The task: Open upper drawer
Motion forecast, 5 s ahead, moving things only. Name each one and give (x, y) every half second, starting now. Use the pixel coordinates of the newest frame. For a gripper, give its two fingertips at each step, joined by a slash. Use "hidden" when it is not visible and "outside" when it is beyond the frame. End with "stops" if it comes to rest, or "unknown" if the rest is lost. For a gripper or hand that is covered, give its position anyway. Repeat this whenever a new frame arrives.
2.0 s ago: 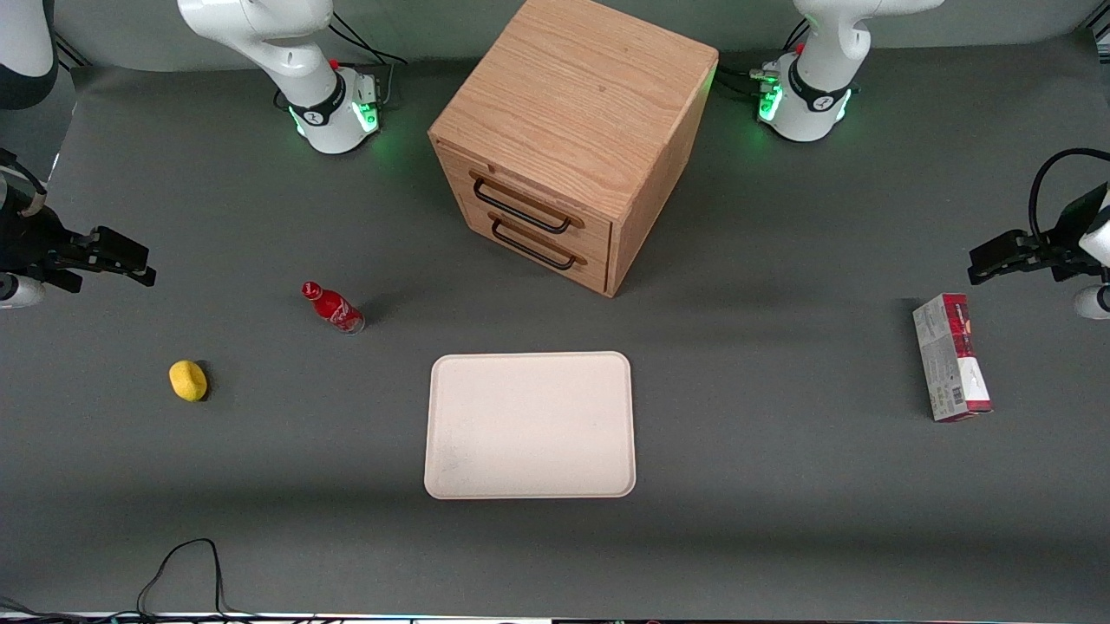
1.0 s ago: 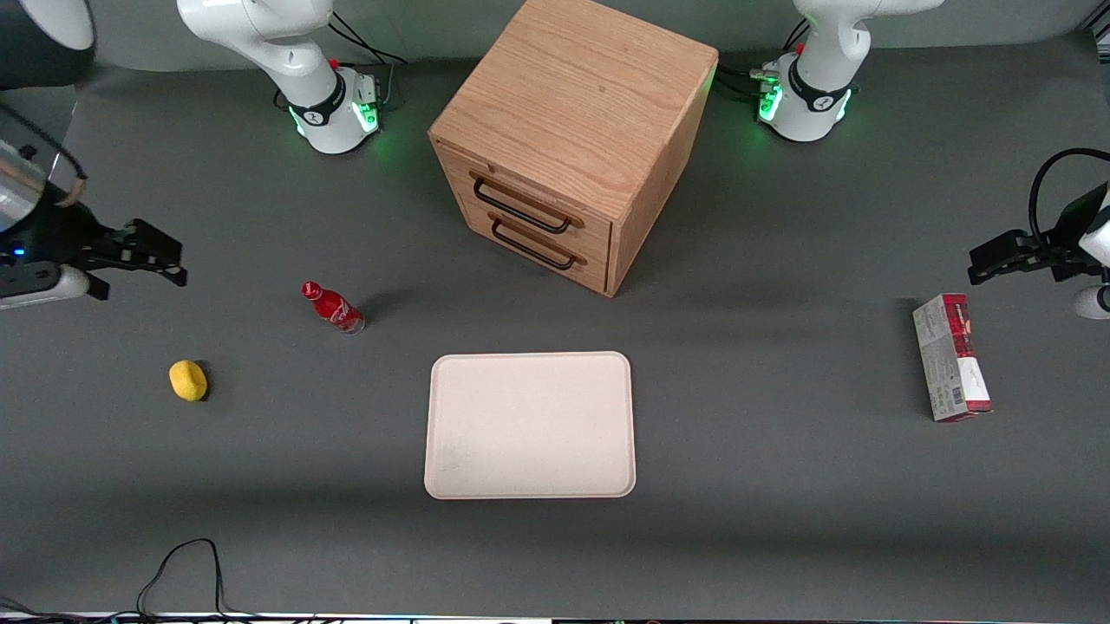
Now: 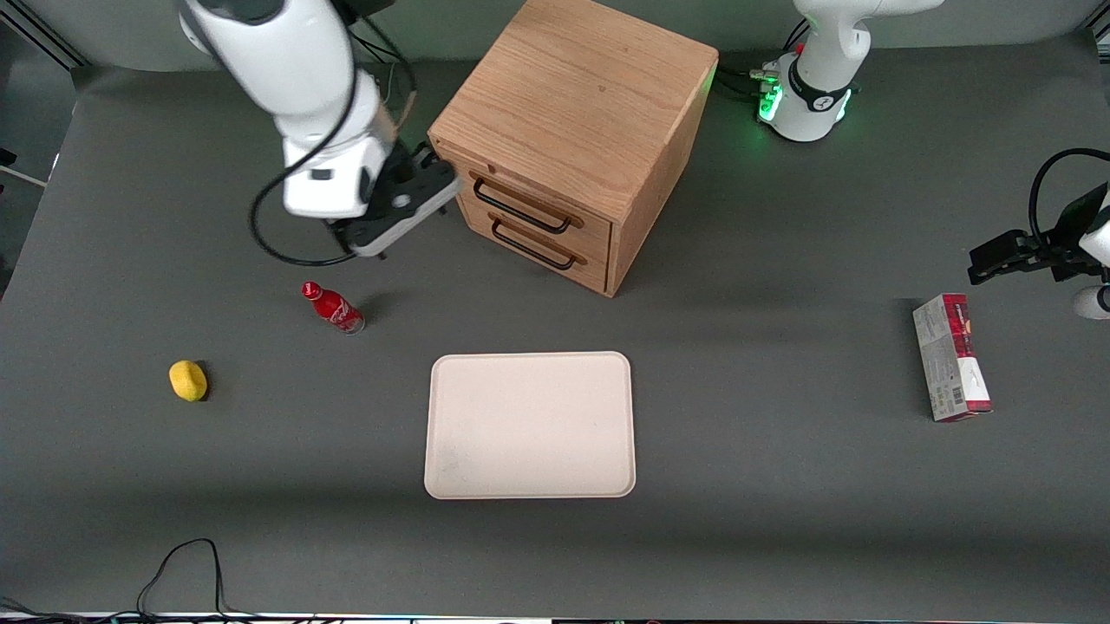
wooden upper drawer with black handle: (565, 144) (565, 144) (565, 144) (565, 144) (565, 144) (565, 144) (565, 144) (565, 144) (565, 144) (562, 151) (549, 172)
gripper: (387, 252)/(442, 210) (449, 238)/(487, 189) (483, 223)/(513, 172) (486, 225)/(511, 171) (487, 233)/(512, 181) (491, 246)/(515, 197) (494, 255)/(519, 208) (495, 260)/(519, 214) (495, 262)/(520, 216) (488, 275)/(514, 230) (473, 293)/(502, 248)

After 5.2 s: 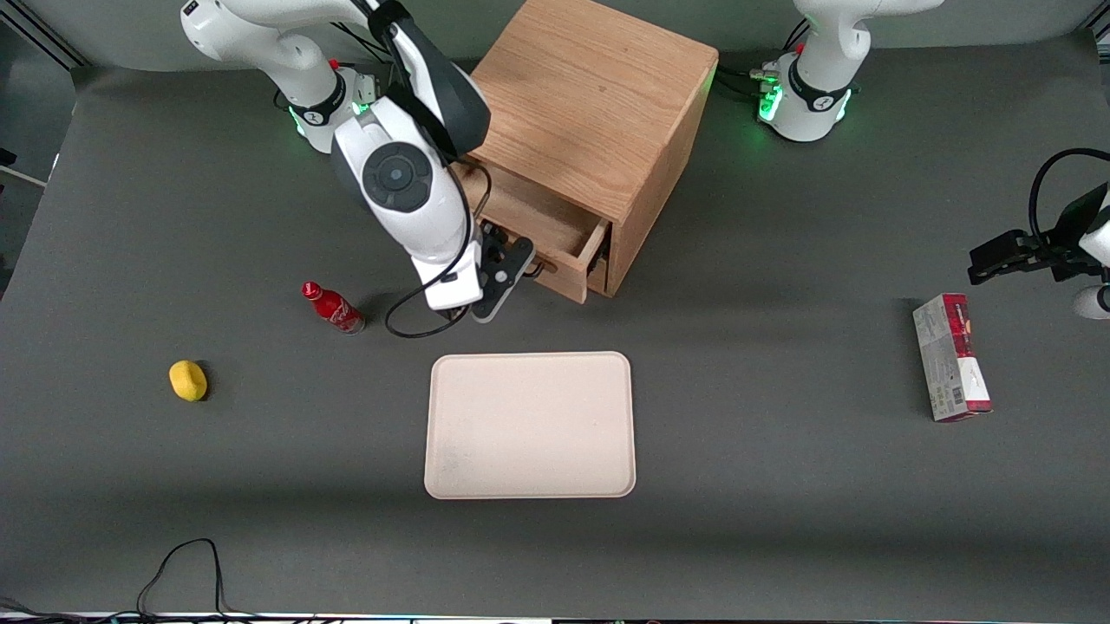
wooden upper drawer with black handle: (543, 182) (525, 209) (511, 233) (502, 246) (496, 257) stops
gripper: (466, 307)/(496, 263) (443, 337)/(475, 292) (415, 361)/(449, 315) (402, 379)/(435, 332) (398, 384)/(432, 338) (387, 383)/(424, 333) (324, 353)/(380, 310) (192, 323)/(263, 309) (96, 321)/(165, 318) (84, 299)/(151, 298) (84, 298)/(151, 298)

